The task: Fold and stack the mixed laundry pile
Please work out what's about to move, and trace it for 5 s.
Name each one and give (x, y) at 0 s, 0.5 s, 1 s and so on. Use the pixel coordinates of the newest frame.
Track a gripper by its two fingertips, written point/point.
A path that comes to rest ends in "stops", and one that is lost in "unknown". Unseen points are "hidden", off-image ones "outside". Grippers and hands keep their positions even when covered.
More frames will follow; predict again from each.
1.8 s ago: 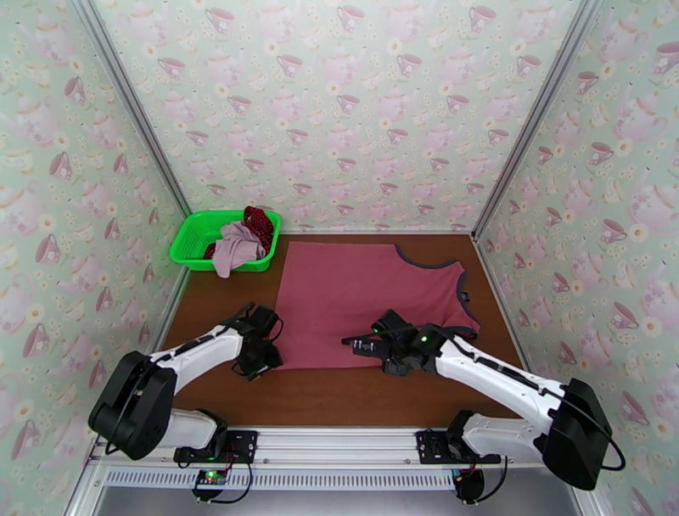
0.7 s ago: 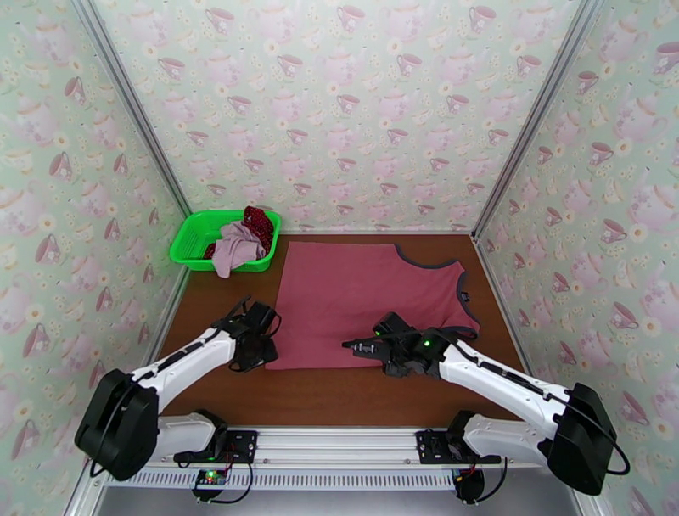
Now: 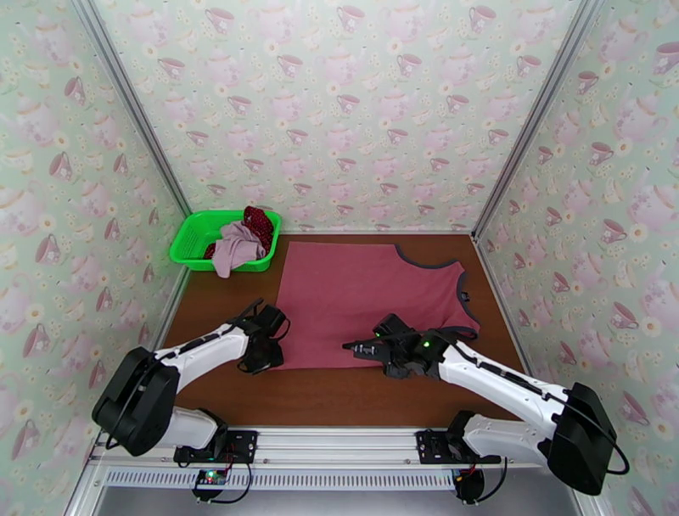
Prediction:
left gripper: (267, 369)/(274, 364) (276, 361)/(279, 359) (273, 358)/(276, 356) (271, 358)/(274, 356) (274, 337)/(278, 335) (278, 319)/(282, 316) (276, 315)/(281, 311) (273, 311)/(280, 305) (275, 315)/(282, 310) (277, 321)/(285, 317) (278, 323)/(283, 320)
right gripper: (392, 372)/(393, 362) (395, 371)/(396, 365) (395, 369)/(396, 365) (397, 369)/(398, 365) (399, 356)/(400, 352) (399, 343)/(400, 338) (398, 337)/(401, 332) (397, 330)/(401, 326) (396, 335)/(401, 330) (395, 343)/(400, 337) (398, 346)/(403, 340)

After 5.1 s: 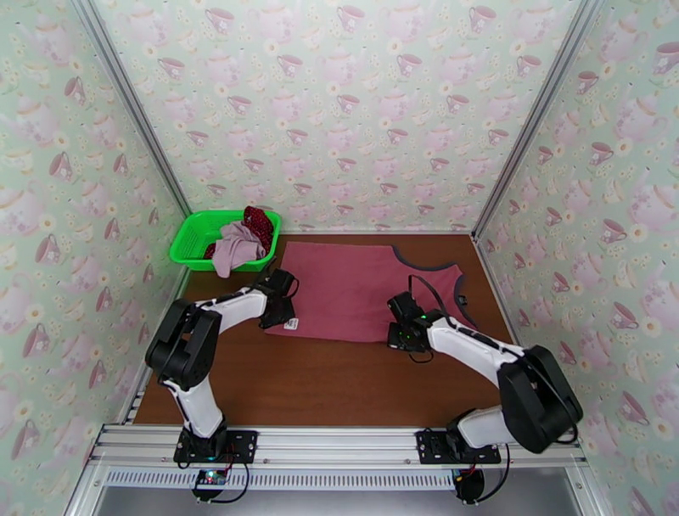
maroon sleeveless top with dark trim: (361, 295) (361, 295) (358, 304) (361, 318) (358, 326) stops
left gripper: (278, 323)/(282, 321) (278, 323)/(282, 321) (274, 339)/(278, 337) (276, 355)/(281, 352) (272, 320)/(283, 315) (272, 300)/(285, 295) (274, 286)/(286, 283) (277, 278)/(288, 276) (281, 277)/(288, 276) (285, 278)/(290, 277) (291, 281)/(295, 280)
right gripper: (399, 346)/(403, 341) (395, 342)/(399, 339) (396, 359)/(400, 356) (406, 382)/(411, 378) (405, 340)/(410, 330) (398, 312)/(404, 303) (391, 291)/(396, 285) (386, 281)/(392, 275) (387, 278)/(393, 273) (388, 265)/(394, 260) (385, 271)/(390, 266)

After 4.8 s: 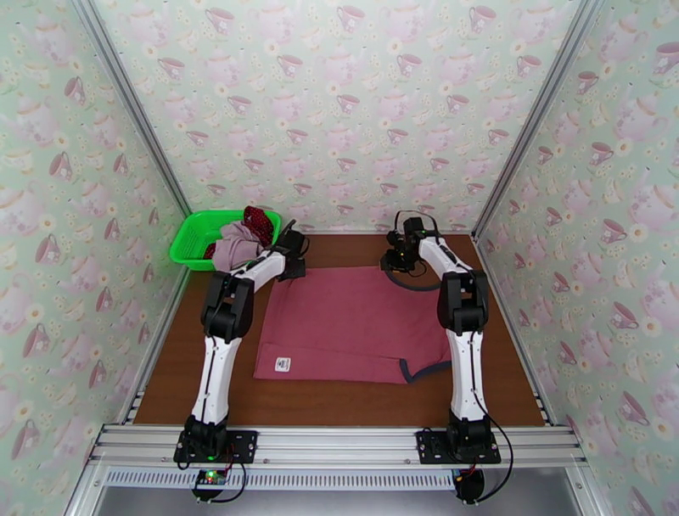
left gripper: (289, 279)/(293, 278) (294, 283)/(299, 283) (285, 276)/(294, 275) (281, 273)/(290, 273) (282, 274)/(290, 274) (284, 275)/(291, 275) (284, 275)/(291, 275) (284, 275)/(290, 275) (284, 275)/(289, 275) (277, 270)/(281, 270) (273, 289)/(277, 289)
right gripper: (385, 270)/(390, 265) (386, 272)/(390, 268) (387, 275)/(391, 271) (387, 278)/(392, 273) (387, 281)/(392, 275) (386, 268)/(391, 263) (385, 265)/(390, 262) (385, 266)/(389, 264) (385, 268)/(388, 265) (388, 267)/(392, 264) (391, 286)/(394, 283)

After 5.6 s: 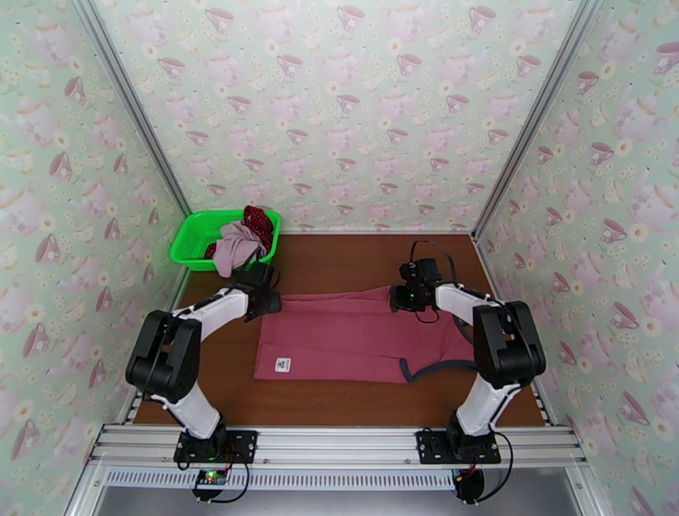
maroon sleeveless top with dark trim: (365, 336) (365, 336) (365, 336) (365, 336) (365, 336) (365, 336) (367, 331) (369, 314) stops
left gripper: (267, 313)/(272, 312) (269, 299)/(280, 297) (268, 296)/(279, 294) (270, 315)/(278, 313) (273, 324)/(280, 322) (271, 328)/(277, 327) (271, 327)/(277, 326) (271, 313)/(277, 312) (261, 309)/(272, 307) (262, 313)/(272, 309) (265, 313)/(272, 309)
right gripper: (394, 309)/(397, 306) (394, 297)/(401, 293) (382, 303)/(389, 299) (386, 318)/(394, 314) (392, 328)/(399, 324) (386, 296)/(394, 293) (398, 286)/(402, 283) (393, 268)/(397, 265) (360, 303)/(366, 298) (275, 375)/(273, 362) (272, 383)/(271, 372)

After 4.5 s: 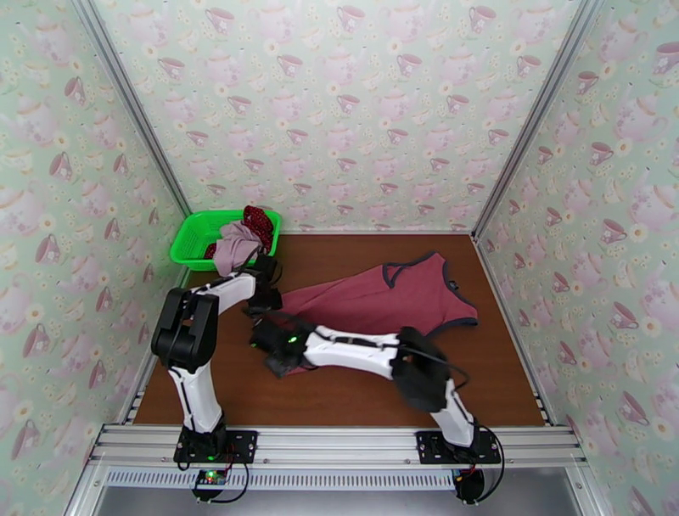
maroon sleeveless top with dark trim: (369, 314) (367, 314) (365, 316) (358, 329) (371, 327) (376, 325) (378, 324) (378, 324) (378, 324) (376, 324) (382, 325)
left gripper: (262, 313)/(272, 309) (265, 313)/(272, 309) (265, 313)/(269, 311) (262, 320)/(267, 318) (295, 297)/(299, 296) (334, 293)/(338, 293) (339, 293)/(344, 293) (334, 290)/(344, 290) (303, 310)/(313, 309) (321, 287)/(328, 286) (320, 272)/(331, 271)
right gripper: (275, 375)/(273, 362) (272, 383)/(271, 372) (267, 382)/(268, 377) (263, 385)/(265, 381) (310, 368)/(311, 364) (355, 370)/(356, 366) (363, 369)/(365, 364) (372, 368)/(373, 359) (350, 371)/(351, 360) (313, 368)/(314, 362) (319, 334)/(321, 323)

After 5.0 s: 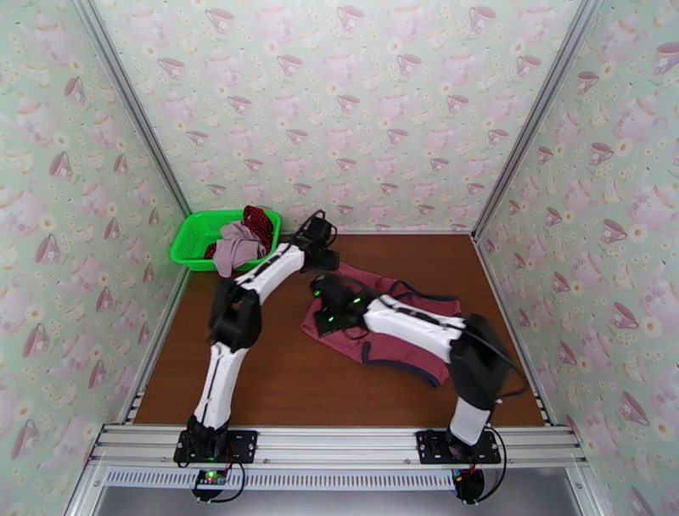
maroon sleeveless top with dark trim: (382, 325) (383, 324) (386, 320) (362, 316) (362, 316) (362, 316) (362, 316) (362, 316) (360, 316) (358, 315) (355, 301)
left gripper: (320, 272)/(331, 271) (313, 308)/(323, 304) (321, 311)/(328, 308) (320, 273)/(327, 272) (320, 271)/(330, 271) (335, 311)/(354, 290) (329, 411)/(335, 383) (331, 396)/(335, 379) (328, 389)/(332, 380) (328, 386)/(330, 381) (328, 345)/(330, 341)
right gripper: (319, 334)/(321, 323) (357, 284)/(364, 279) (365, 288)/(370, 285) (371, 287)/(376, 283) (372, 281)/(379, 276) (394, 248)/(418, 246) (406, 333)/(430, 296) (422, 372)/(421, 353) (421, 373)/(420, 364) (415, 367)/(415, 362) (411, 333)/(411, 328)

